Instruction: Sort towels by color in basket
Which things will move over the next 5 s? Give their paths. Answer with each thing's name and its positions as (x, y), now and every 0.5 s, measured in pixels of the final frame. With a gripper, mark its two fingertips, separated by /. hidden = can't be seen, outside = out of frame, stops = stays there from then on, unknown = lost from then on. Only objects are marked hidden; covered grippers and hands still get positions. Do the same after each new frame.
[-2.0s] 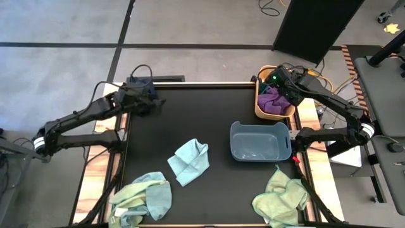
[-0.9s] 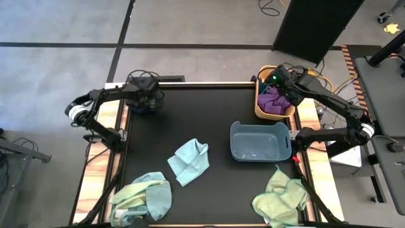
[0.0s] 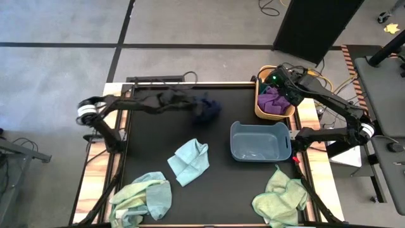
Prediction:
navy towel: (204, 109) (212, 106) (212, 112) (212, 113) (212, 115) (220, 110) (248, 85) (276, 81) (274, 98) stops
left gripper: (205, 101)/(204, 104) (215, 103)/(213, 106) (212, 96)/(207, 105) (191, 101)/(187, 111) (171, 106)/(167, 118) (175, 96)/(179, 107) (172, 82)/(178, 93) (169, 78)/(174, 89) (168, 89)/(174, 99) (171, 121)/(168, 132) (185, 149)/(179, 160)
right gripper: (264, 85)/(270, 92) (266, 81)/(272, 88) (264, 79)/(271, 87) (235, 91)/(242, 100) (207, 103)/(214, 114) (218, 109)/(220, 112) (243, 86)/(245, 90) (269, 86)/(271, 89) (267, 99)/(270, 103) (263, 89)/(270, 97) (251, 101)/(255, 113)

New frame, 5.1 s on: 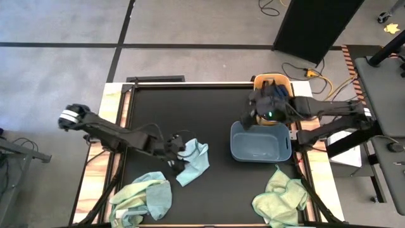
light blue towel: (189, 161) (195, 158) (201, 154) (200, 150) (199, 129) (246, 134) (252, 143) (249, 143) stops
light green towel: (280, 199) (280, 199) (280, 199) (280, 199) (280, 199) (280, 199) (280, 199) (280, 199) (280, 199) (277, 199) (270, 197)
left gripper: (189, 155)/(182, 166) (184, 152)/(179, 164) (180, 149)/(176, 161) (150, 143)/(141, 155) (147, 142)/(139, 153) (161, 149)/(152, 161) (186, 153)/(175, 166) (192, 161)/(179, 173) stops
right gripper: (249, 105)/(252, 117) (227, 123)/(229, 136) (205, 142)/(206, 155) (197, 143)/(198, 148) (192, 127)/(193, 131) (239, 132)/(240, 136) (240, 140)/(242, 145) (239, 139)/(243, 148) (256, 169)/(262, 182) (264, 189)/(270, 199) (260, 191)/(263, 194)

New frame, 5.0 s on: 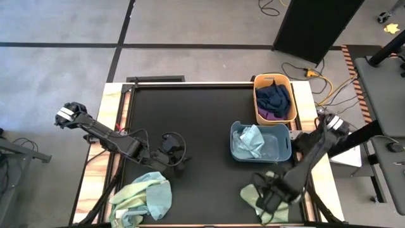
light green towel: (270, 197) (240, 154) (268, 133) (252, 137) (244, 140) (247, 142) (250, 143) stops
light green towel: (132, 201) (132, 201) (132, 201) (132, 201) (132, 201) (132, 201) (132, 201) (132, 201) (132, 201) (129, 203) (143, 176)
light blue towel with tag: (149, 197) (149, 197) (149, 197) (149, 197) (149, 197) (149, 197) (149, 197) (149, 197) (149, 197) (148, 194) (151, 180)
left gripper: (192, 158)/(180, 171) (192, 156)/(180, 170) (192, 157)/(180, 170) (192, 157)/(180, 170) (192, 158)/(180, 170) (186, 162)/(173, 174) (170, 171)/(155, 180) (156, 181)/(141, 187) (146, 192)/(132, 195) (139, 193)/(135, 194) (144, 169)/(141, 171)
right gripper: (260, 191)/(263, 194) (254, 132)/(256, 136) (286, 107)/(286, 110) (269, 121)/(269, 124) (258, 129)/(260, 135) (252, 127)/(256, 138) (238, 126)/(241, 139) (233, 127)/(237, 139) (242, 128)/(248, 137) (242, 127)/(248, 137) (212, 130)/(212, 144)

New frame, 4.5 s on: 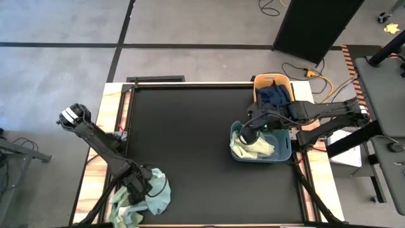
light green towel: (129, 203) (143, 176) (157, 149) (161, 139) (190, 125) (231, 123) (266, 132) (270, 144) (271, 147) stops
light blue towel with tag: (148, 194) (151, 180) (154, 165) (158, 156) stops
left gripper: (139, 193)/(135, 194) (144, 169)/(141, 171) (149, 146)/(148, 149) (152, 130)/(154, 141) (148, 123)/(150, 135) (146, 121)/(145, 133) (147, 125)/(142, 137) (150, 128)/(144, 141) (151, 142)/(139, 152) (154, 147)/(143, 157) (157, 152)/(147, 162)
right gripper: (242, 127)/(248, 137) (212, 130)/(212, 144) (182, 134)/(177, 150) (162, 139)/(155, 149) (191, 124)/(191, 127) (236, 120)/(236, 124) (277, 131)/(277, 135) (261, 142)/(263, 148) (257, 141)/(261, 149) (253, 138)/(257, 148) (249, 136)/(254, 146)

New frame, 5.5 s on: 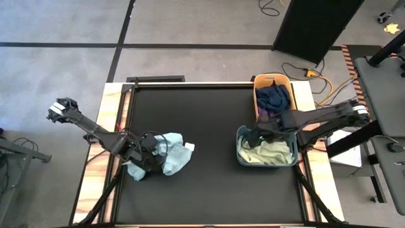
light blue towel with tag: (159, 155) (165, 152) (186, 145) (212, 127) (233, 135) (255, 142) (272, 149) (271, 151) (270, 153) stops
left gripper: (161, 156)/(151, 167) (175, 147)/(173, 151) (195, 135)/(194, 139) (204, 121)/(204, 125) (192, 117)/(192, 123) (180, 112)/(180, 121) (170, 110)/(171, 120) (170, 111)/(171, 121) (168, 112)/(169, 122) (170, 112)/(171, 122) (171, 113)/(173, 123)
right gripper: (245, 134)/(250, 144) (235, 127)/(242, 136) (220, 121)/(218, 134) (211, 116)/(206, 131) (229, 123)/(227, 135) (247, 131)/(249, 140) (259, 138)/(263, 145) (249, 141)/(254, 150) (249, 138)/(255, 147) (248, 136)/(254, 145) (245, 142)/(250, 151)

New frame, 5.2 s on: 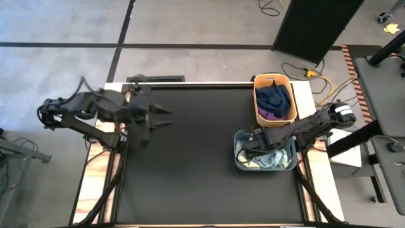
left gripper: (172, 113)/(173, 123) (172, 110)/(174, 120) (173, 108)/(175, 118) (169, 117)/(170, 127) (165, 126)/(165, 136) (161, 135)/(159, 144) (162, 136)/(161, 145) stops
right gripper: (243, 144)/(248, 154) (247, 142)/(254, 152) (251, 141)/(260, 150) (253, 138)/(261, 148) (256, 135)/(262, 147) (259, 132)/(263, 145) (258, 136)/(262, 148) (257, 139)/(261, 152) stops

